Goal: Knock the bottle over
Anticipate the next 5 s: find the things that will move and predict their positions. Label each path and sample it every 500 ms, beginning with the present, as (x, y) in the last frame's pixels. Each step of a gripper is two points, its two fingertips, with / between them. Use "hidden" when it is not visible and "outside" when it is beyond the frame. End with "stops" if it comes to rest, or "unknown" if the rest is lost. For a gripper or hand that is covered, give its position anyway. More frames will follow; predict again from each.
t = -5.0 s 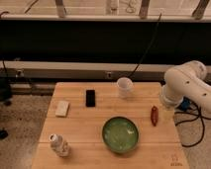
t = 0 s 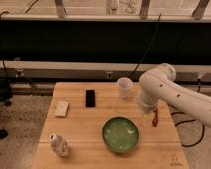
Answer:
robot's right gripper: (143, 125)/(132, 102) (138, 126)/(126, 104) (134, 127)/(121, 105) (131, 128)/(118, 107) (128, 129)/(114, 108) (126, 129)/(110, 109) (122, 130)/(106, 110) (118, 131)/(102, 112) (112, 130)/(99, 117) (102, 127)/(99, 124) (100, 128)/(98, 126)

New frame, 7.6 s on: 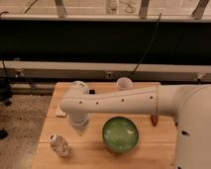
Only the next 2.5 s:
clear plastic bottle: (60, 146) (60, 146) (60, 146) (51, 151) (42, 157) hidden
robot's right gripper: (79, 135)/(77, 134) (73, 137)/(71, 135) (71, 139)/(69, 138) (64, 146)/(63, 146) (56, 149)/(54, 148) (48, 155)/(44, 154)

